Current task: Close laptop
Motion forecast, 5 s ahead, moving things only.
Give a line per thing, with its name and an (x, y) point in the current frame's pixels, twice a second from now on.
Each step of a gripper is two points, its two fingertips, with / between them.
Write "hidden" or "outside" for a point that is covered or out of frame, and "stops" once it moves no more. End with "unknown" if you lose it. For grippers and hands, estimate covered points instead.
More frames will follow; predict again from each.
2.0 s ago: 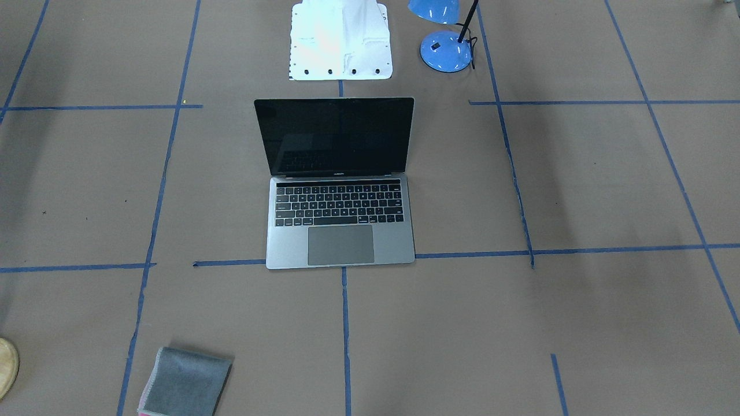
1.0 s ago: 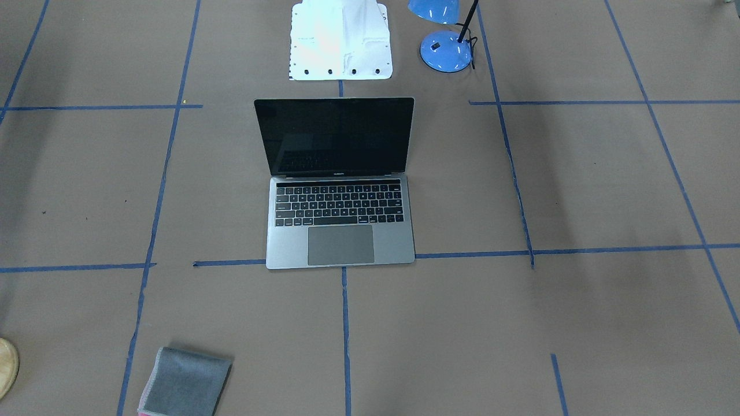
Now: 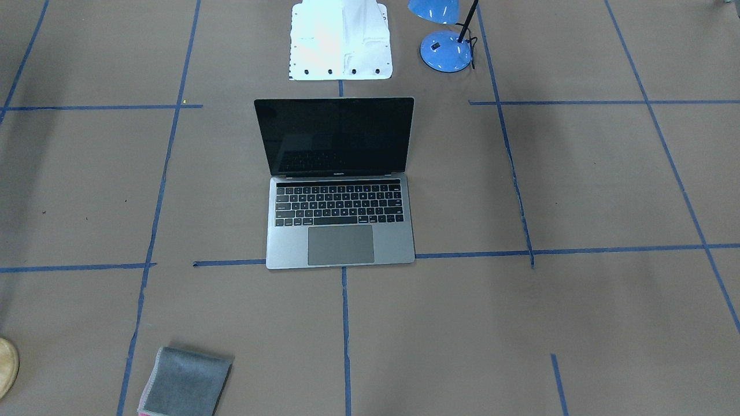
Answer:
robot's left gripper: outside outside/(714, 115) (645, 88)/(604, 84) (541, 58)/(510, 52) (455, 50)/(452, 49) (410, 44)/(409, 44) (391, 52)/(390, 52) (374, 75)/(374, 75) (370, 85)/(370, 85) (368, 96)/(368, 96) (374, 107)/(374, 107)
robot's right gripper: outside outside outside outside (27, 124)/(8, 126) (95, 108)/(95, 108) (203, 86)/(203, 86) (256, 80)/(256, 80) (286, 80)/(286, 80) (291, 86)/(291, 86) (295, 101)/(295, 101)

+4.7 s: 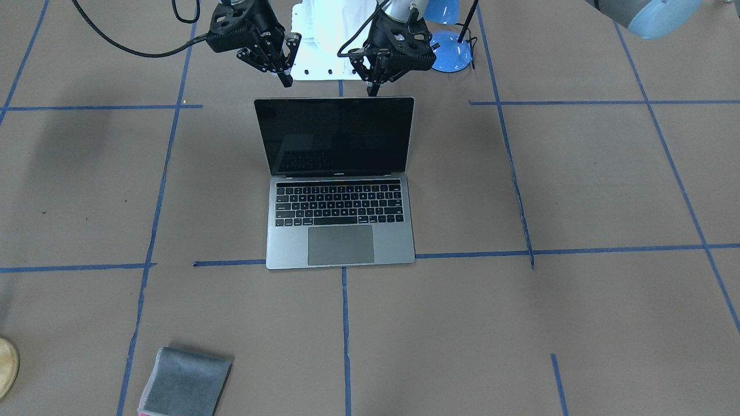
silver laptop: (338, 184) (338, 190) (338, 204) (339, 215) stops
robot's left gripper: (370, 100)/(369, 100) (376, 116)/(376, 116) (377, 143)/(376, 143) (376, 164)/(375, 164) (377, 186)/(377, 186) (377, 211)/(377, 212) (380, 223)/(380, 223) (380, 230)/(380, 230) (384, 241)/(383, 241) stops
robot's right gripper: (295, 93)/(295, 93) (294, 115)/(294, 115) (290, 153)/(290, 153) (296, 183)/(296, 183) (296, 203)/(296, 203) (293, 211)/(293, 211) (294, 224)/(294, 224) (299, 244)/(299, 244) (295, 251)/(292, 251) (301, 252)/(264, 249) (296, 251)/(253, 247)

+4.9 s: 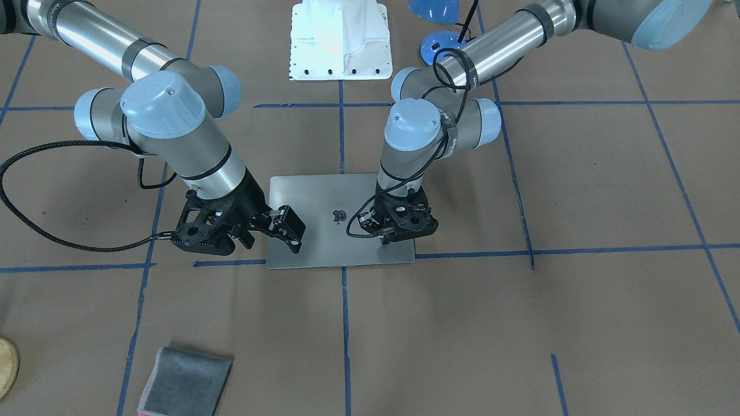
robot's left gripper: (383, 246)/(382, 246) (386, 245)/(378, 247) (444, 227)/(403, 235) (541, 194)/(493, 197) (662, 183)/(610, 182) outside/(723, 155) outside stops
robot's right gripper: (298, 251)/(255, 247) (287, 251)/(244, 246) (237, 235)/(192, 232) (129, 188)/(73, 191) (11, 146)/outside outside outside outside outside outside outside

